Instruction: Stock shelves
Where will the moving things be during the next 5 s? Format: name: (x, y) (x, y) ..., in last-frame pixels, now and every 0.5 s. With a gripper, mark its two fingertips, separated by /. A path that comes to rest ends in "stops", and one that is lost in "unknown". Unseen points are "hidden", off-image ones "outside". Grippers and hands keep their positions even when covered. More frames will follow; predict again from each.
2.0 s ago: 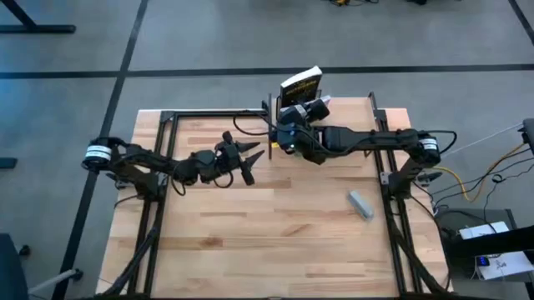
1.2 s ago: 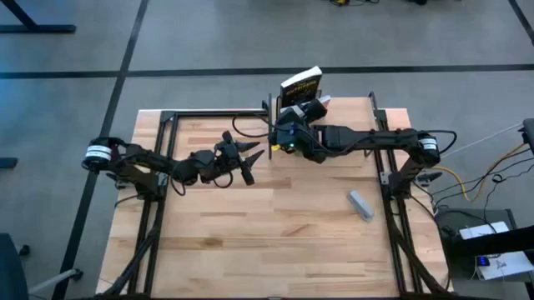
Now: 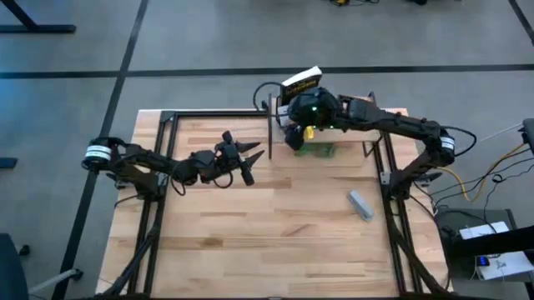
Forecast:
pink and white notebook: (301, 114) (301, 115) (300, 115) (300, 115) (300, 115) (297, 112) (293, 110) (291, 111) (291, 115) (293, 123) (294, 144)
right gripper: (290, 111)/(281, 127) (288, 112)/(282, 130) (286, 112)/(283, 132) (286, 113)/(284, 133) (286, 116)/(283, 132) (284, 118)/(281, 127) (281, 119)/(279, 123) (282, 119)/(279, 123) (282, 120)/(280, 124) (286, 128)/(285, 131) (291, 149)/(291, 152)

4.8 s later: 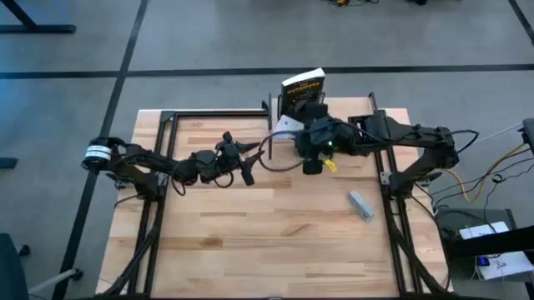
pink and white notebook: (295, 132) (292, 163) (287, 176) (282, 178) stops
left gripper: (260, 143)/(264, 151) (266, 158)/(266, 171) (267, 172)/(264, 190) (268, 169)/(266, 187) (268, 174)/(266, 190) (268, 166)/(266, 182) (268, 167)/(266, 182) (267, 169)/(265, 185) (264, 182)/(260, 200) (266, 176)/(263, 193) (269, 167)/(267, 184)
right gripper: (290, 137)/(290, 140) (292, 167)/(292, 170) (290, 180)/(290, 183) stops

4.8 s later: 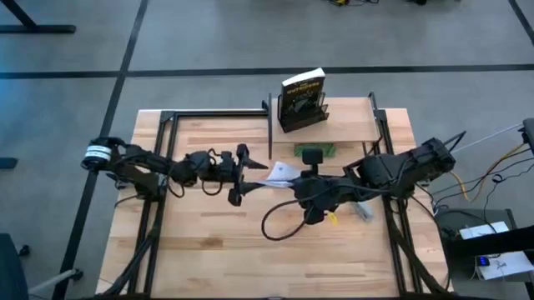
pink and white notebook: (280, 178) (281, 177) (282, 176) (281, 177) (278, 178) (275, 179) (273, 179) (271, 176) (271, 176) (268, 175) (252, 170)
left gripper: (269, 168)/(267, 184) (269, 166)/(268, 183) (269, 165)/(268, 182) (270, 167)/(269, 183) (272, 171)/(272, 187) (273, 173)/(273, 188) (274, 175)/(274, 189) (275, 178)/(273, 190) (275, 182)/(274, 187) (269, 180)/(269, 185) (251, 175)/(251, 179)
right gripper: (286, 181)/(286, 184) (286, 180)/(286, 184) (286, 180)/(286, 183) (286, 181)/(286, 184) (284, 182)/(284, 186) (281, 182)/(281, 187) (279, 182)/(279, 187) (279, 180)/(279, 186) (279, 180)/(279, 185) (282, 176)/(281, 186) (285, 181)/(284, 197)

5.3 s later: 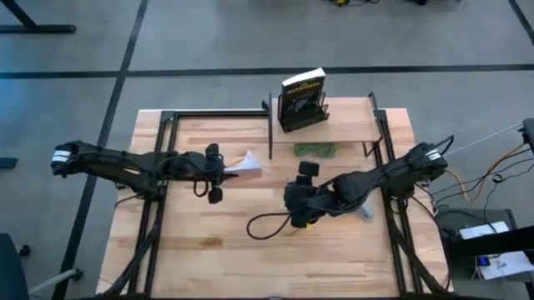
pink and white notebook: (240, 167) (229, 163) (215, 155) (203, 166) (193, 178) (193, 182) (192, 187) stops
left gripper: (239, 172)/(239, 176) (225, 166)/(226, 170) (214, 157)/(215, 161) (204, 168)/(206, 171) (197, 179)/(199, 183) (196, 184)/(199, 188) (197, 187)/(200, 194) (208, 180)/(212, 195) (232, 163)/(236, 179) (261, 142)/(264, 154) (268, 112)/(279, 132)
right gripper: (287, 185)/(286, 204) (272, 196)/(273, 216) (268, 204)/(269, 224) (270, 213)/(273, 232) (270, 214)/(273, 233) (269, 213)/(273, 233) (269, 213)/(273, 233) (273, 212)/(275, 231) (280, 212)/(279, 232) (290, 214)/(285, 234) (301, 210)/(294, 231)

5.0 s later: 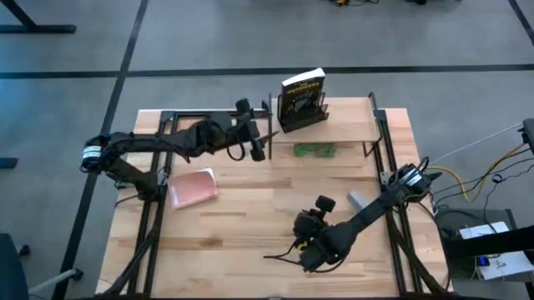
black paperback book: (303, 94) (303, 94) (303, 94) (303, 94) (303, 94) (304, 93) (304, 89) (299, 83) (289, 83) (270, 108) (247, 155)
left gripper: (268, 112)/(279, 132) (276, 93)/(283, 112) (284, 83)/(290, 100) (287, 80)/(293, 97) (288, 84)/(292, 93) (289, 85)/(290, 90) (288, 82)/(290, 87) (279, 76)/(281, 81) (267, 77)/(268, 82) (250, 95)/(250, 101) (235, 135)/(232, 141)
right gripper: (301, 210)/(294, 231) (300, 209)/(294, 230) (300, 208)/(294, 229) (299, 204)/(293, 225) (296, 194)/(290, 214) (295, 187)/(287, 208) stops

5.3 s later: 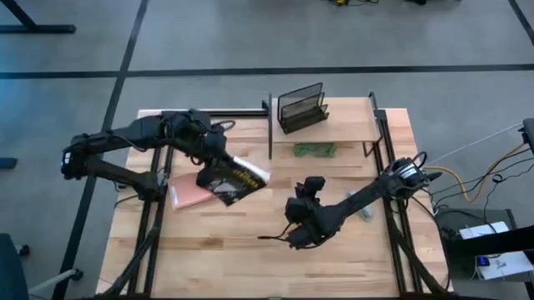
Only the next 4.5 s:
black paperback book: (234, 181) (204, 196) (200, 194) (197, 191) (200, 184) (202, 178) stops
left gripper: (229, 160)/(224, 166) (209, 177)/(205, 182) (209, 179)/(207, 184) (210, 180)/(208, 185) (212, 177)/(211, 183) (215, 175)/(215, 180) (220, 169)/(223, 178) (225, 164)/(230, 176) stops
right gripper: (296, 183)/(287, 203) (295, 175)/(285, 195) (293, 175)/(283, 194) (292, 174)/(282, 193) (292, 175)/(282, 193) (295, 174)/(285, 192) (311, 170)/(298, 187) (327, 166)/(312, 182) (330, 162)/(314, 183) (330, 158)/(314, 185)

